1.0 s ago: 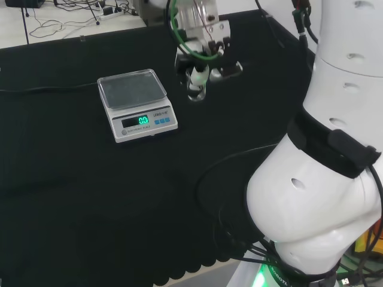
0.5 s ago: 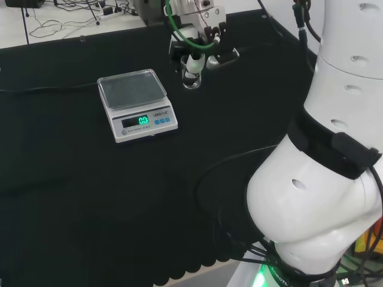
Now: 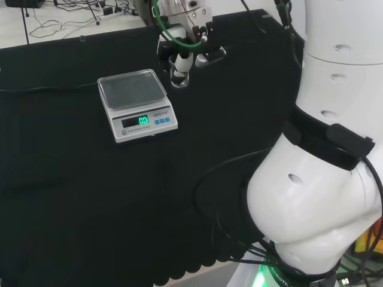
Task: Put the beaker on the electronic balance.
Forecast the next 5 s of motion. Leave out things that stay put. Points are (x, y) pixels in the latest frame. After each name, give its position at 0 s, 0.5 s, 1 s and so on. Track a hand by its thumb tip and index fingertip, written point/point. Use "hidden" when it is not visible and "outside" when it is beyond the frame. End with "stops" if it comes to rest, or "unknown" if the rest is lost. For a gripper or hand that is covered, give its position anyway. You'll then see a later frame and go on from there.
clear glass beaker: (180, 72) (165, 70) (155, 70) (150, 74) (145, 77) (142, 80) (141, 84) (140, 86) stops
dexterous robot hand: (177, 80)/(166, 68) (163, 78)/(151, 66) (153, 79)/(141, 67) (149, 82)/(136, 71) (144, 85)/(132, 74) (141, 88)/(128, 77) (139, 90)/(127, 80) (135, 90)/(119, 74) (131, 80)/(112, 59) (135, 63)/(119, 48) (148, 57)/(136, 45)

